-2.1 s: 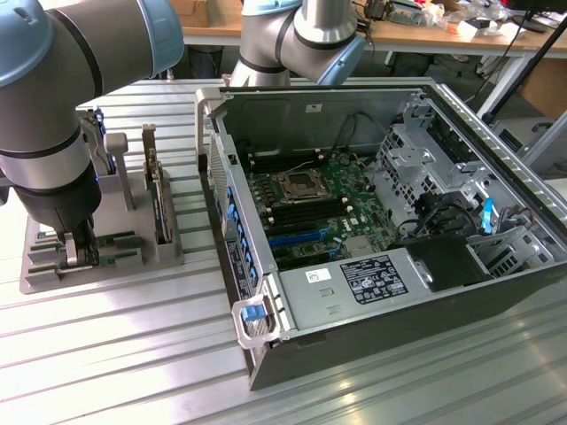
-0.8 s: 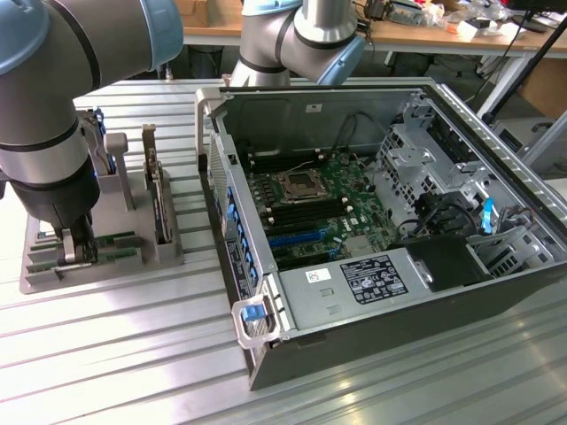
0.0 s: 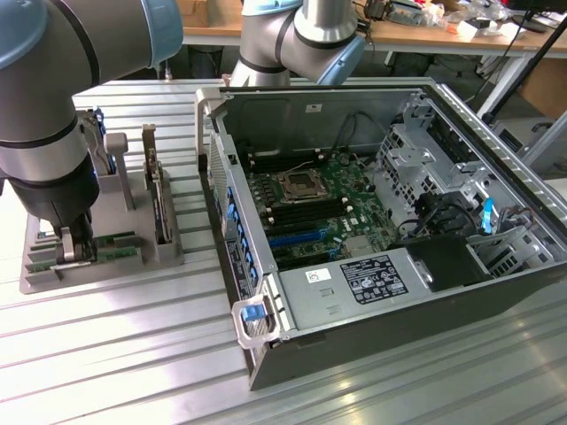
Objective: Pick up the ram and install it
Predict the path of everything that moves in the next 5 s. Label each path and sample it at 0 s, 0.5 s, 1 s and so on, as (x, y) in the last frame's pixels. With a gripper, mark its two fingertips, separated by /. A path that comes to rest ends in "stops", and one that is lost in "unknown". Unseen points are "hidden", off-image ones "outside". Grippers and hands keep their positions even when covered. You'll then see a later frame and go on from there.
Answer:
green RAM stick: (81, 259) (81, 259) (80, 258) (80, 256) (79, 255) (79, 254) (78, 251) (76, 249) (74, 247) (73, 245) (71, 242)
gripper: (90, 255)/(90, 257) (89, 254)/(89, 255) (89, 253)/(89, 254) (88, 252)/(88, 253) (88, 251)/(88, 252) (87, 249)/(87, 250) (86, 246)/(86, 247) (84, 244)/(84, 245) (83, 241)/(83, 242) (82, 238)/(82, 239) (81, 236)/(81, 237)

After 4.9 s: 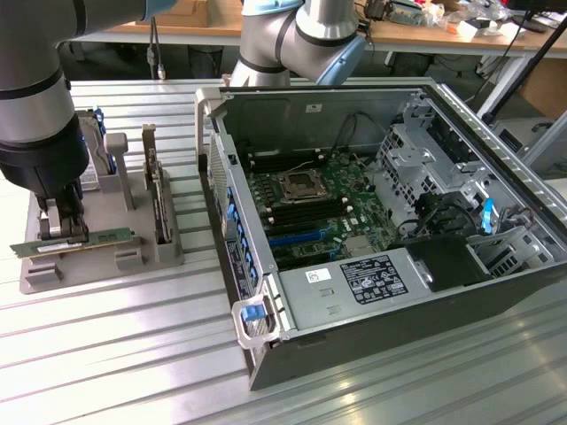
green RAM stick: (72, 243) (70, 240) (68, 237) (66, 233) (65, 229) (64, 227) (62, 224) (61, 221) (60, 218) stops
gripper: (81, 236)/(81, 237) (80, 233)/(80, 234) (78, 230)/(78, 232) (76, 226)/(76, 228) (75, 222)/(75, 224) (73, 220)/(73, 221) (72, 217)/(72, 218) (70, 213)/(70, 214) (70, 212)/(70, 213) stops

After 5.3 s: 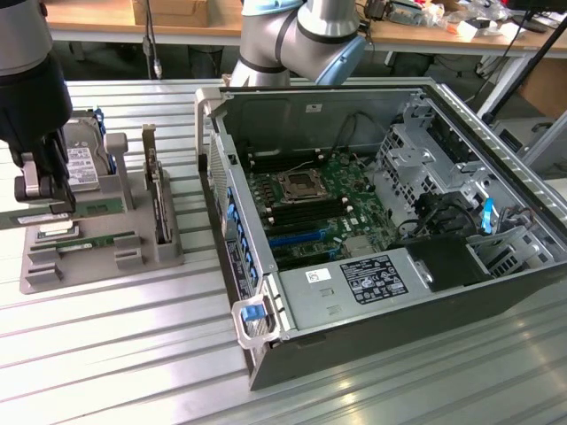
green RAM stick: (57, 213) (56, 211) (55, 209) (54, 207) (53, 205) (52, 202) (51, 200) (50, 197) (49, 194) (48, 191) (47, 189)
gripper: (67, 206)/(67, 208) (66, 203)/(66, 205) (65, 202)/(65, 203) (64, 200)/(64, 201) (63, 198)/(63, 199) (62, 195)/(62, 197) (61, 193)/(61, 194) (60, 191)/(60, 192) (58, 187)/(58, 188) (57, 184)/(57, 185) (56, 182)/(56, 183)

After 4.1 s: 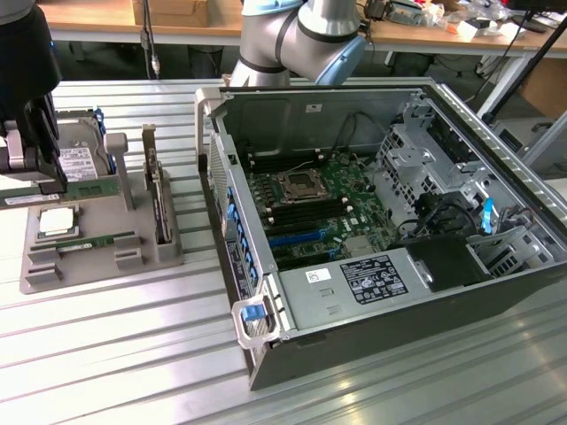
green RAM stick: (49, 193) (48, 191) (47, 188) (47, 186) (46, 184) (45, 182) (45, 180) (44, 178) (43, 176) stops
gripper: (58, 186)/(58, 188) (57, 183)/(57, 185) (56, 181)/(56, 183) (55, 180)/(55, 181) (54, 177)/(54, 178) (53, 174)/(53, 176) (52, 173)/(52, 174) (51, 172)/(51, 173) (51, 170)/(51, 171) stops

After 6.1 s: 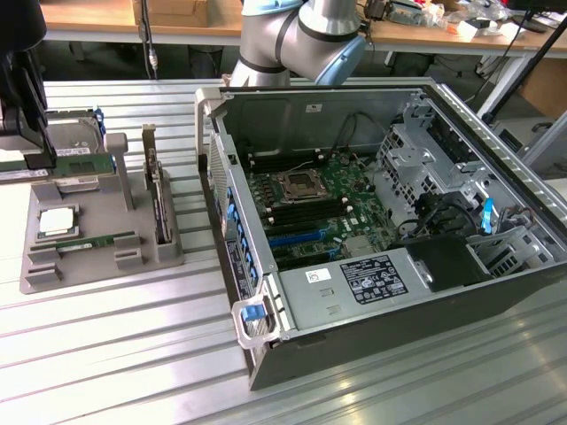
green RAM stick: (42, 168) (41, 167) (41, 165) (40, 163) (40, 161) (39, 159) (39, 157) (38, 156) (37, 154) stops
gripper: (47, 162)/(47, 163) (46, 160)/(46, 162) (45, 158)/(45, 160) (45, 157)/(44, 158) (44, 154)/(43, 156) (43, 152)/(42, 154) (42, 151)/(42, 152) (41, 149)/(41, 151) (40, 148)/(40, 149) (40, 146)/(40, 148) (38, 143)/(38, 145)

